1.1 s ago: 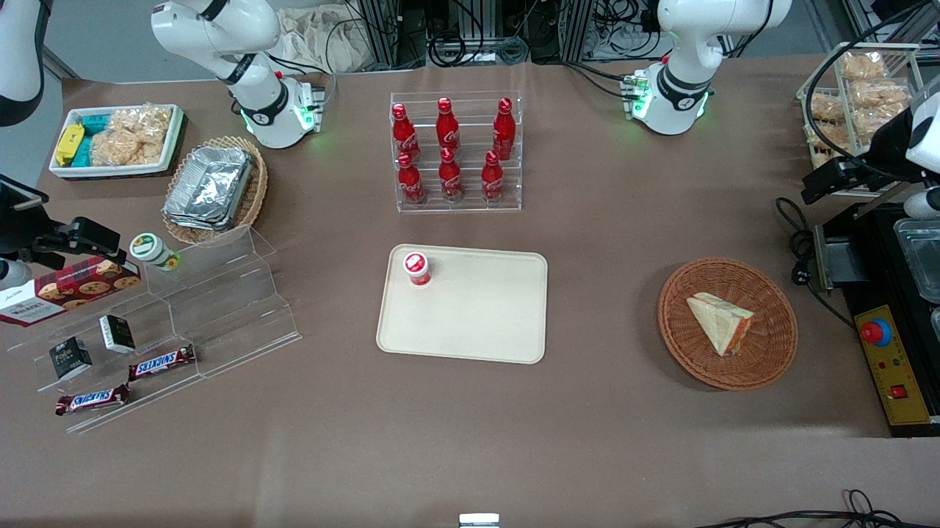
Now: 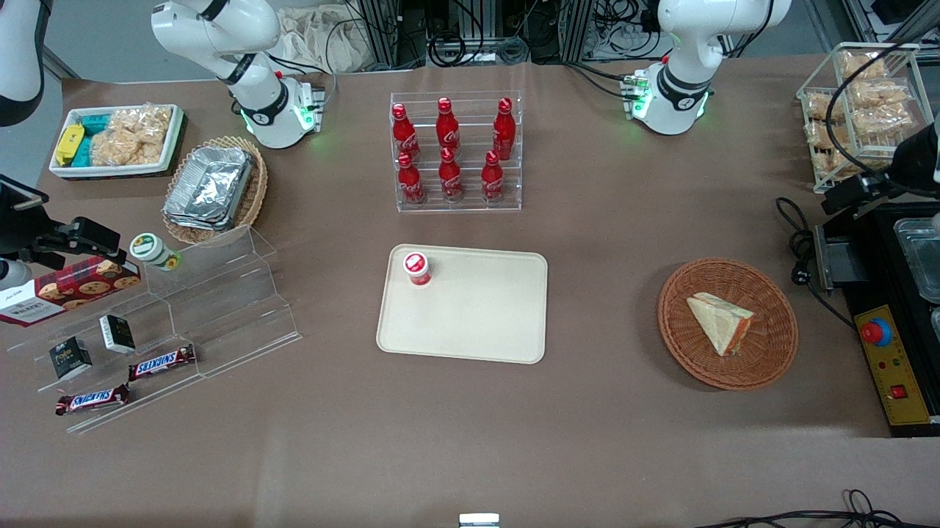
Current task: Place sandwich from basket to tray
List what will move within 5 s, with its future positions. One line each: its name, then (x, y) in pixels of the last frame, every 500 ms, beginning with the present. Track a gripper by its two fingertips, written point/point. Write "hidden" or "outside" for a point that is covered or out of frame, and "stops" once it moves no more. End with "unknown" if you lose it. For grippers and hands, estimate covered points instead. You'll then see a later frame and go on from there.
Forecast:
triangular sandwich: (720, 321) (720, 321) (720, 321) (720, 321) (720, 321) (725, 311) (737, 288) (727, 260) (639, 215) hidden hidden
gripper: (831, 218)/(887, 203) (814, 276)/(862, 261) (769, 312)/(810, 298) (737, 330)/(773, 316) (723, 335)/(753, 323) (727, 337)/(736, 333) (751, 311)/(761, 309) (744, 257)/(754, 256) (646, 215)/(656, 213) (566, 265)/(574, 262) (530, 304)/(537, 302)

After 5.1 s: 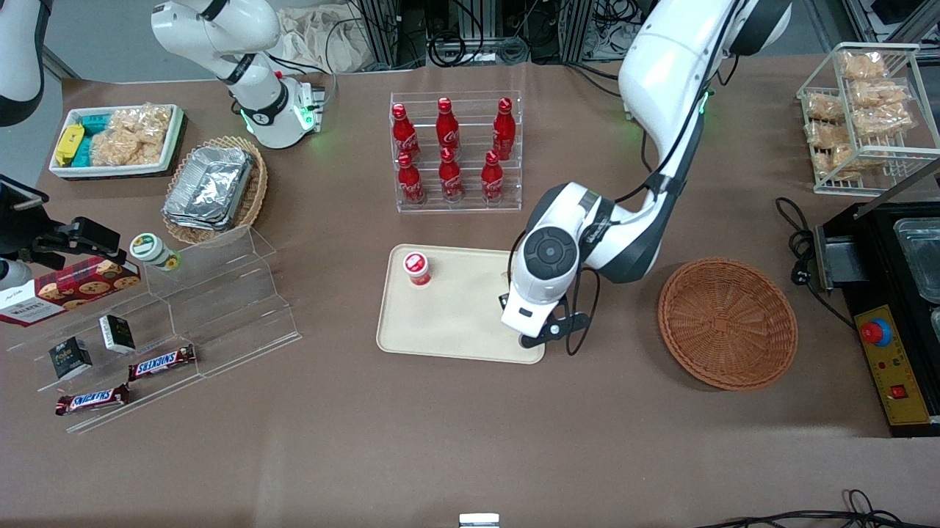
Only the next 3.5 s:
gripper: (528, 307)/(534, 304) (522, 310)/(529, 308) (512, 311)/(528, 305) (508, 327)/(546, 309) (581, 314)/(623, 285) (686, 306)/(730, 276) (791, 286)/(842, 266) (834, 227)/(890, 217)

